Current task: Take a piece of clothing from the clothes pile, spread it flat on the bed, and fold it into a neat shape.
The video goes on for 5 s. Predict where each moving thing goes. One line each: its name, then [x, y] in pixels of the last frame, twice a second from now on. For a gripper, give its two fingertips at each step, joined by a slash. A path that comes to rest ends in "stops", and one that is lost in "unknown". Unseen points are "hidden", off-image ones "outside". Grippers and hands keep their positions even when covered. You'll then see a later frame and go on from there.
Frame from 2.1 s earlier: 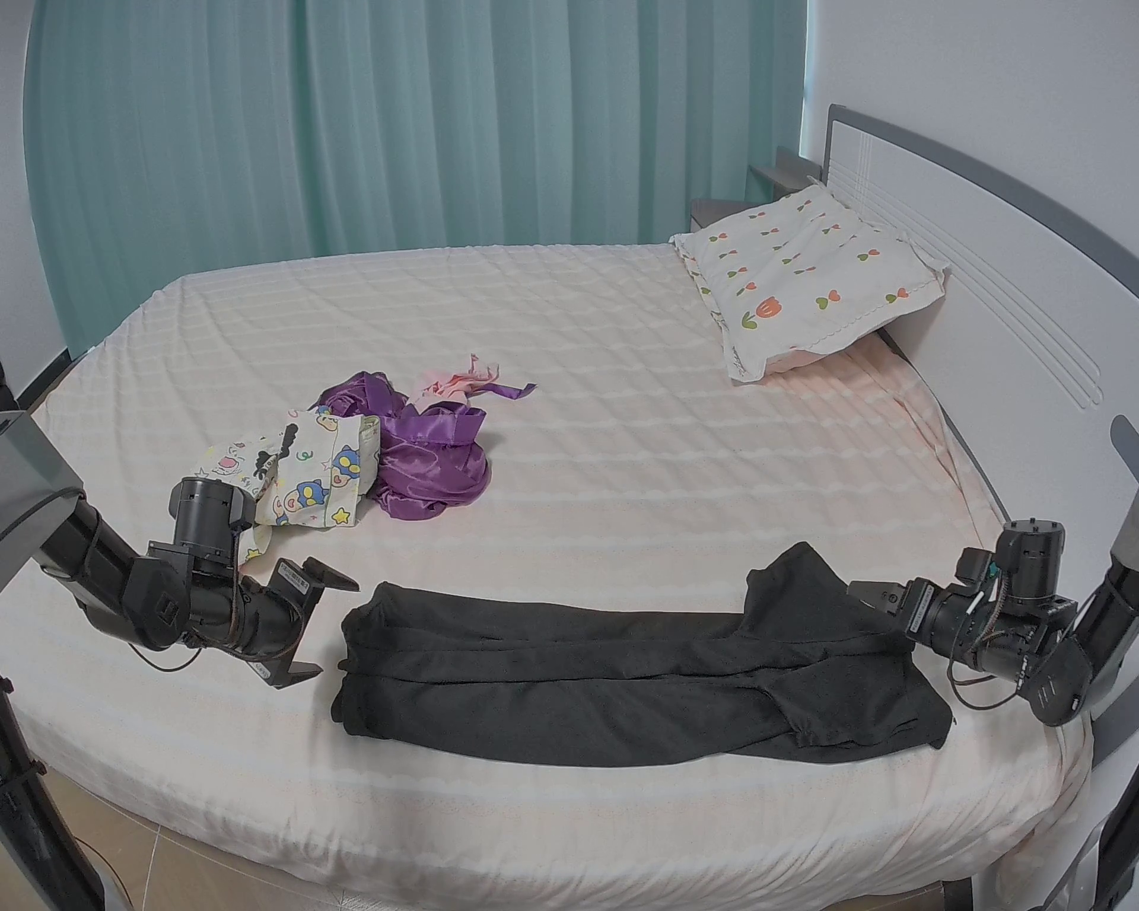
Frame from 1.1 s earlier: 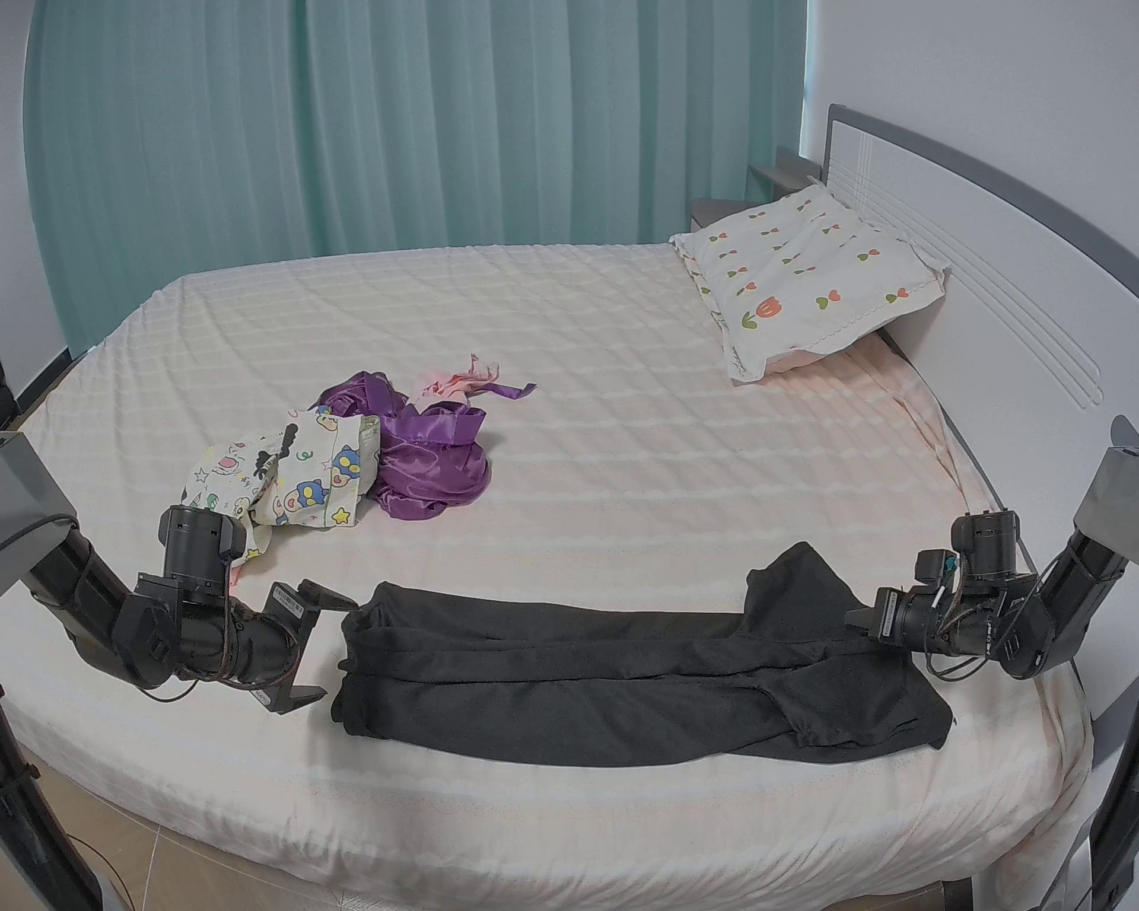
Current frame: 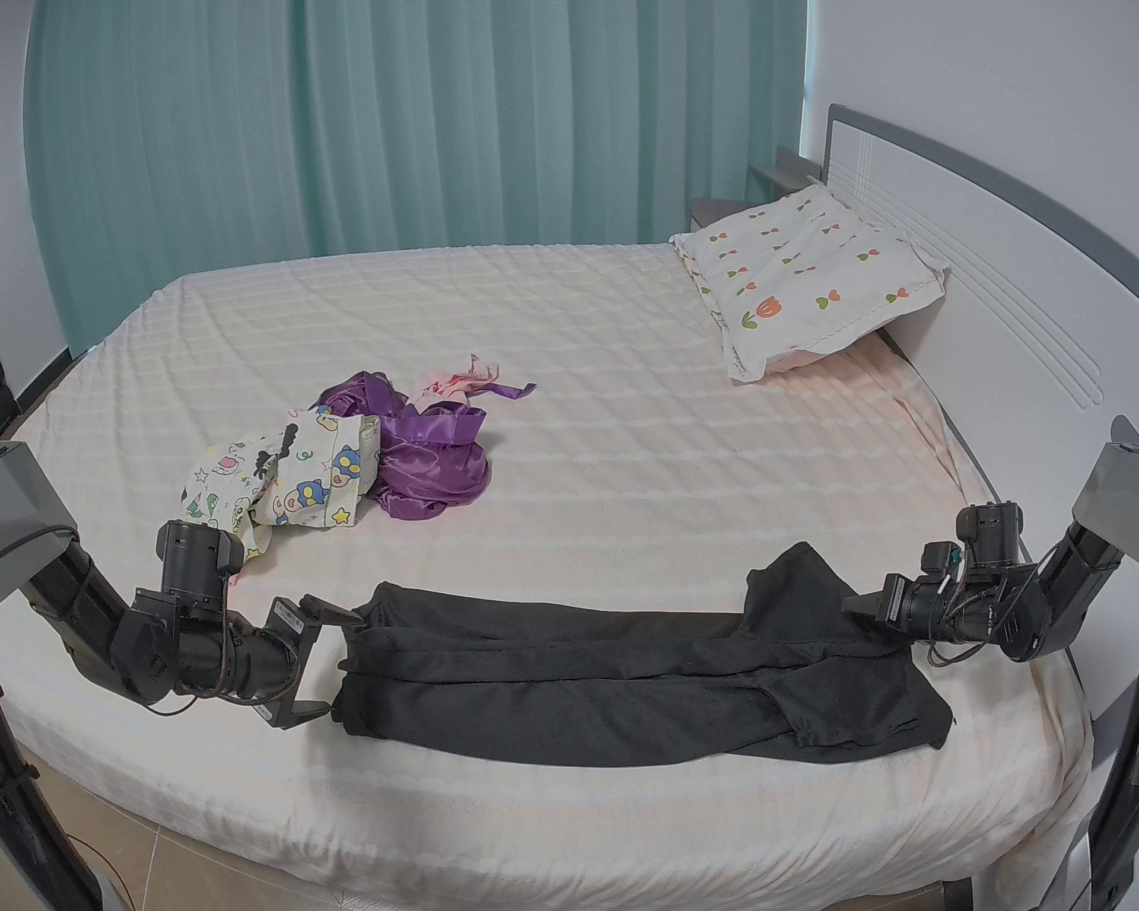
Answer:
robot's left gripper: [331, 704]/[361, 623] [331, 704]/[361, 623] [331, 704]/[362, 623] [331, 704]/[361, 623] [328, 693]/[359, 611] [333, 620]/[378, 550] [362, 612]/[417, 560] [371, 603]/[374, 600] [337, 623]/[378, 585] [333, 624]/[387, 576] [341, 641]/[403, 611]
robot's right gripper: [845, 603]/[863, 611] [872, 624]/[874, 626] [890, 643]/[892, 645] [901, 656]/[903, 658] [896, 643]/[930, 681] [907, 649]/[938, 690] stops

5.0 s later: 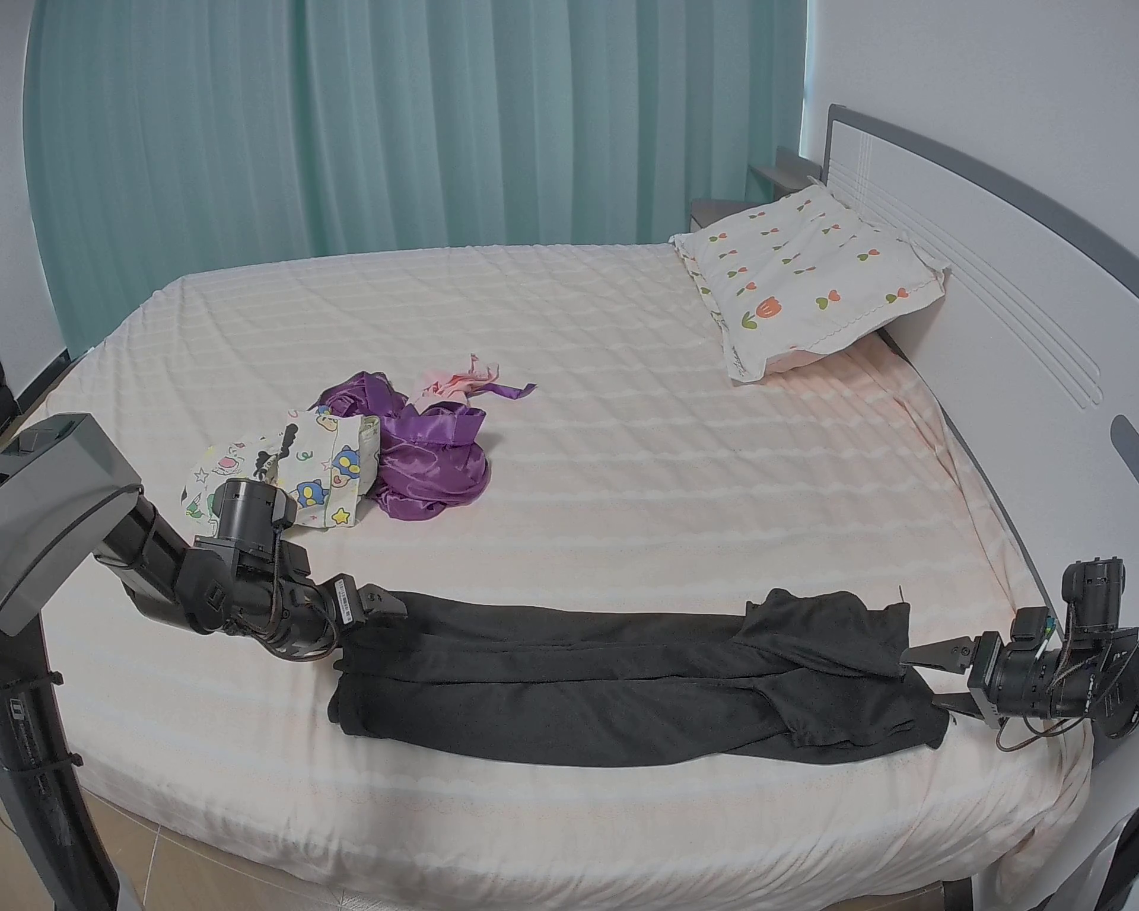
black trousers: [644, 680] [644, 680] [643, 680] [635, 683] [584, 688] [487, 692] [440, 697] [431, 701] [482, 699] [501, 702] [507, 700]
robot's left gripper: [341, 641]/[403, 611] [342, 651]/[406, 630] [365, 654]/[409, 642] [376, 654]/[382, 653] [304, 637]/[310, 634] [181, 619]/[185, 615] [90, 599]/[92, 594] [210, 580]/[215, 574] [423, 592]/[432, 586] [558, 618]/[575, 609] [537, 633]/[630, 580]

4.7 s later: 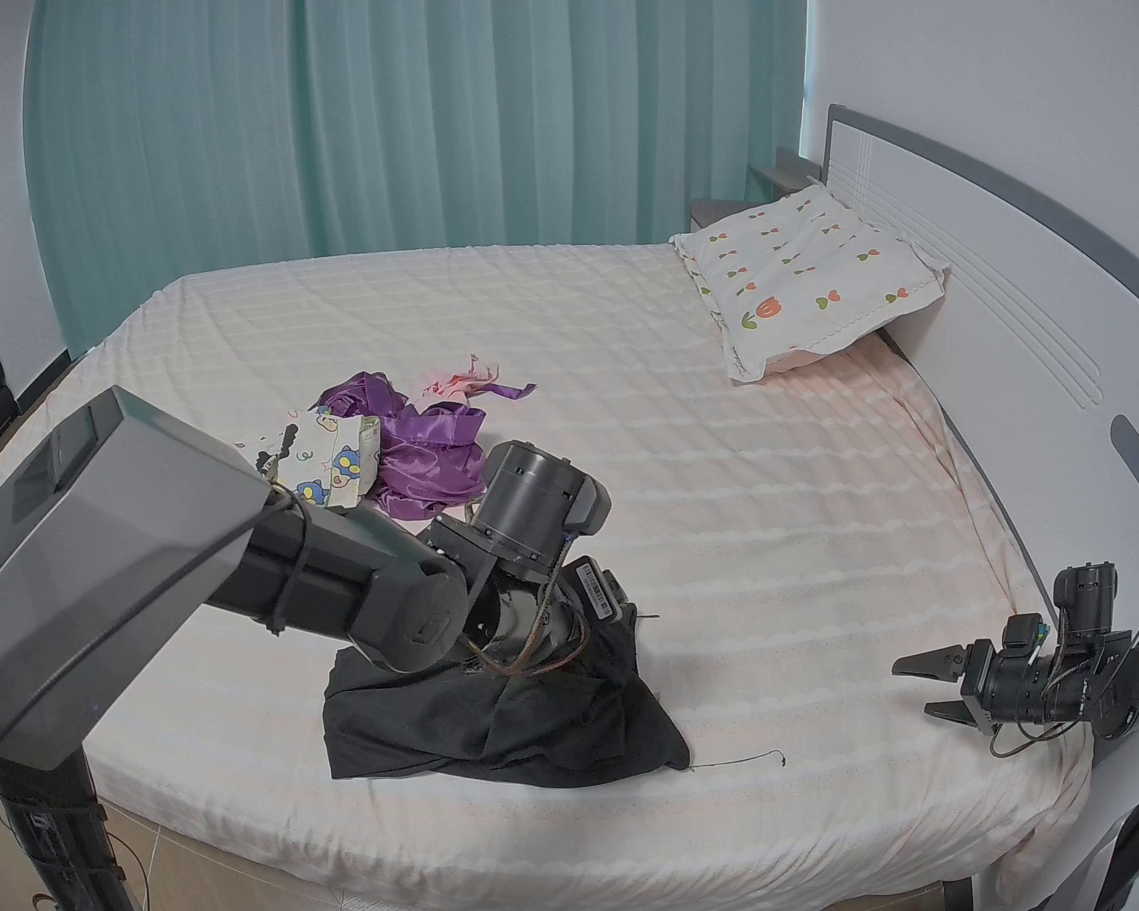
black trousers: [504, 701] [509, 699] [509, 699] [509, 691] [514, 659] [531, 656] [599, 655] [673, 658] [688, 661] stops
robot's left gripper: [541, 640]/[620, 600] [501, 625]/[591, 563] [327, 711]/[377, 634] [319, 771]/[351, 689] [321, 787]/[354, 707] [324, 782]/[357, 703] [327, 770]/[360, 690] stops
robot's right gripper: [897, 665]/[928, 705] [894, 670]/[925, 709] [888, 676]/[920, 714] [879, 682]/[912, 716] [871, 687]/[903, 722] [866, 683]/[898, 718] [846, 633]/[882, 687] [770, 616]/[828, 646] [704, 602]/[778, 606] [760, 625]/[765, 624] [810, 660]/[816, 661]

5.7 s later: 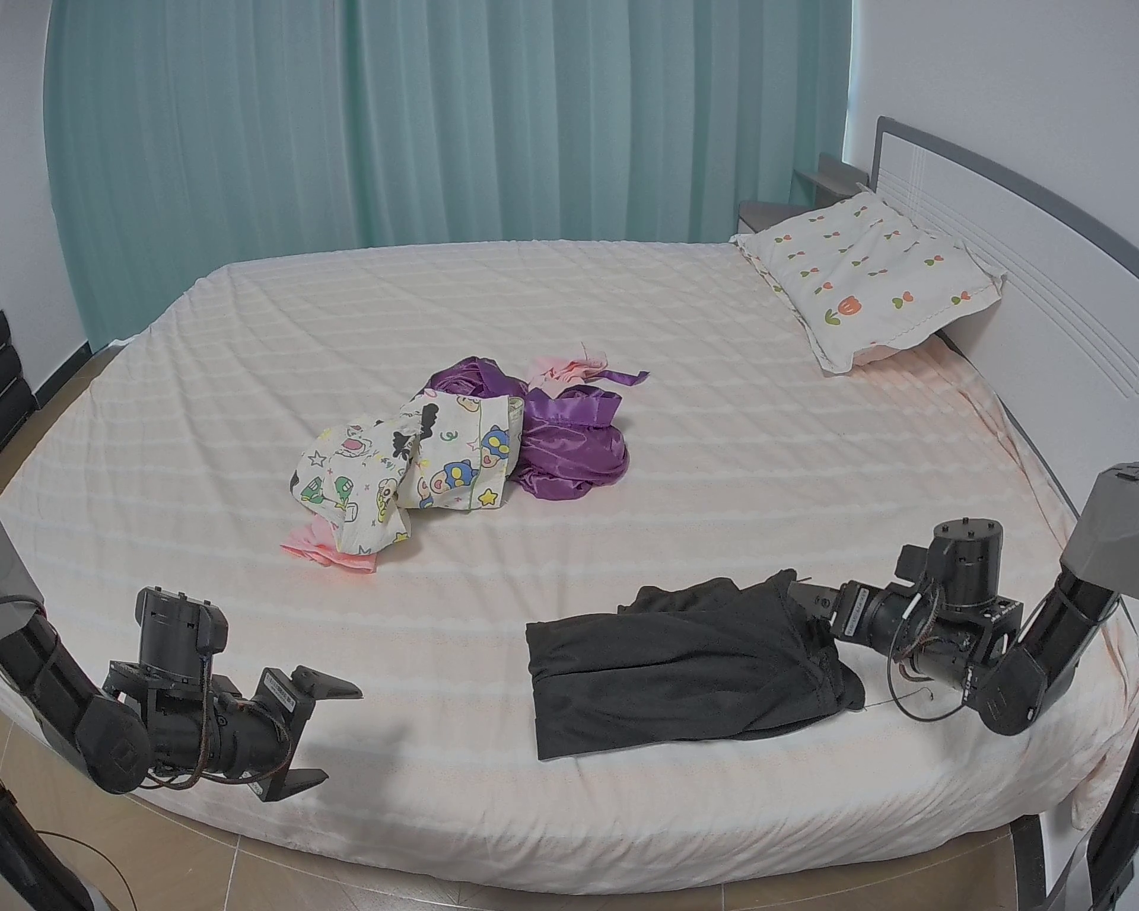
robot's right gripper: [795, 586]/[859, 603] [742, 576]/[803, 592] [788, 568]/[791, 569] [799, 550]/[802, 552] [787, 542]/[827, 565] [816, 578]/[869, 610] [799, 640]/[854, 660] [822, 672]/[826, 674] [848, 696]/[851, 696] [862, 703]/[867, 704] [842, 635]/[892, 652]

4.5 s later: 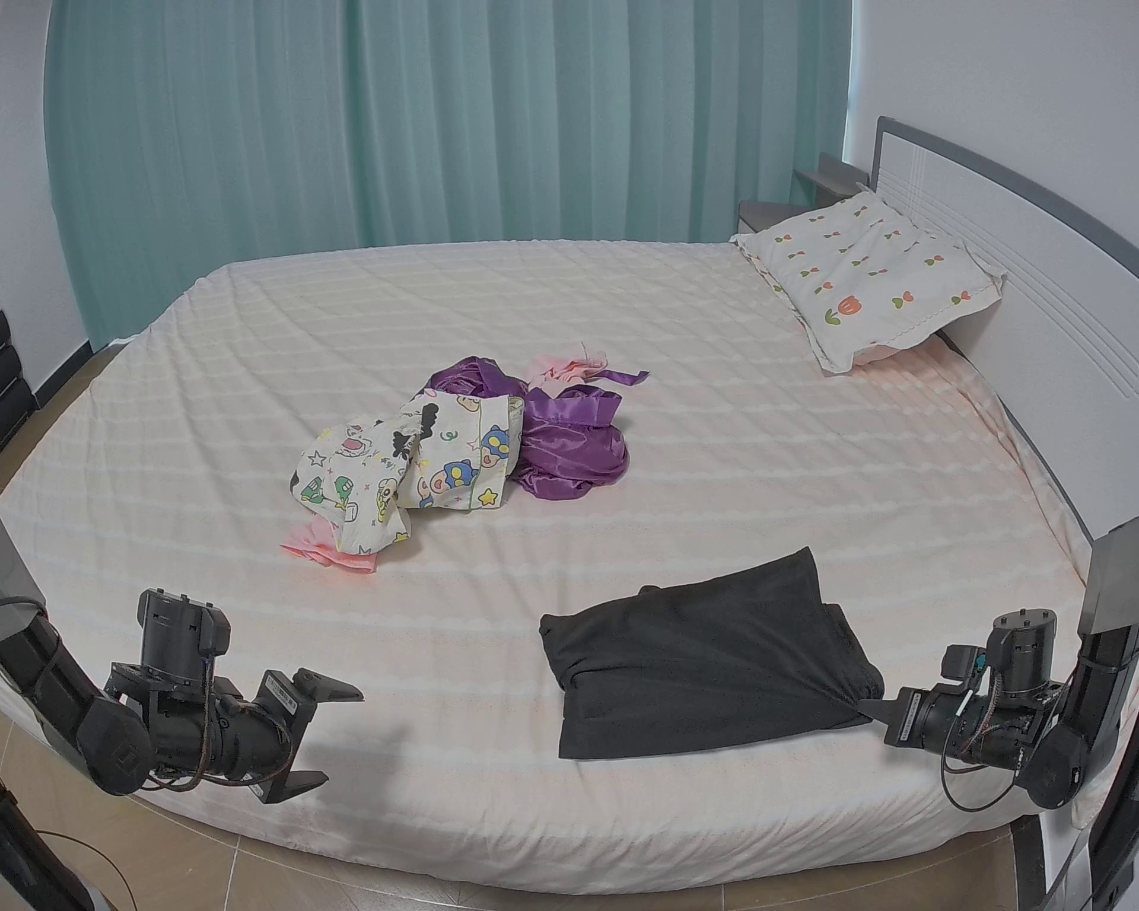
black trousers: [712, 664] [712, 664] [716, 658] [719, 652] [721, 650] [721, 651] [684, 652] [622, 653] [582, 659] [577, 669] [572, 671]
robot's left gripper: [327, 775]/[361, 696] [327, 775]/[361, 696] [327, 775]/[361, 696] [326, 779]/[359, 700] [325, 779]/[359, 699] [326, 777]/[360, 698] [327, 777]/[361, 699] [326, 775]/[361, 697] [370, 708]/[428, 644] [401, 684]/[466, 633] [441, 676]/[446, 671]
robot's right gripper: [862, 703]/[867, 704] [842, 635]/[892, 652] [796, 553]/[841, 580] [799, 540]/[801, 542] [812, 523]/[814, 526] [812, 502]/[846, 546] [849, 568]/[885, 615] [861, 593]/[898, 640] [860, 600]/[897, 647] [856, 608]/[893, 654] [850, 615]/[887, 660]

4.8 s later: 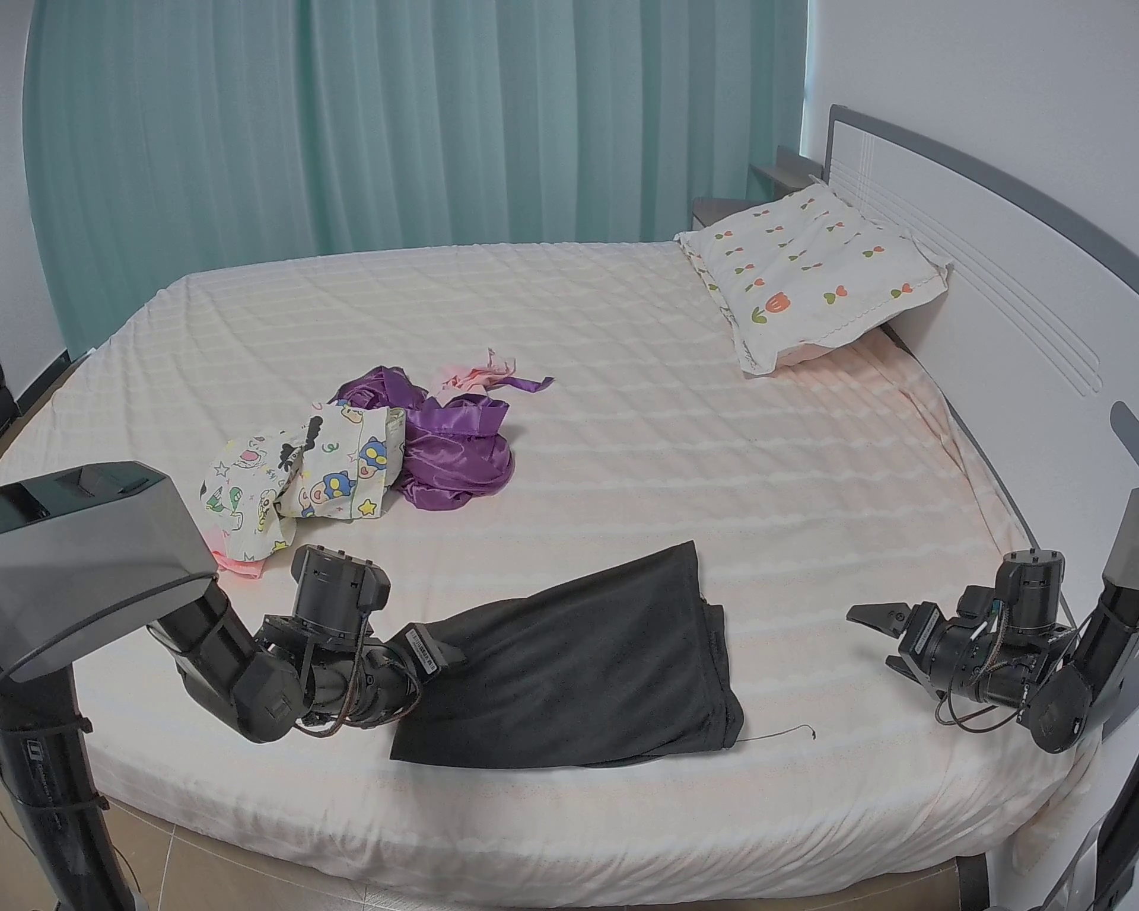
black trousers: [577, 669] [566, 673] [541, 679] [513, 685] [484, 690] [475, 694] [470, 697] [472, 699] [473, 708] [475, 709] [502, 713]
robot's left gripper: [424, 688]/[464, 658] [426, 671]/[431, 666] [386, 681]/[391, 676] [363, 678]/[368, 672] [339, 671]/[343, 666] [331, 671]/[335, 665] [325, 669]/[329, 663] [327, 676]/[331, 671] [293, 709]/[337, 648] [262, 678]/[292, 608] [252, 669]/[280, 599]
robot's right gripper: [852, 611]/[889, 657] [848, 618]/[886, 664] [846, 622]/[884, 668] [824, 634]/[862, 679] [821, 629]/[857, 671] [818, 640]/[856, 682] [816, 643]/[854, 684] [813, 646]/[851, 687] [795, 654]/[835, 692] [711, 671]/[765, 699] [644, 716]/[705, 734]

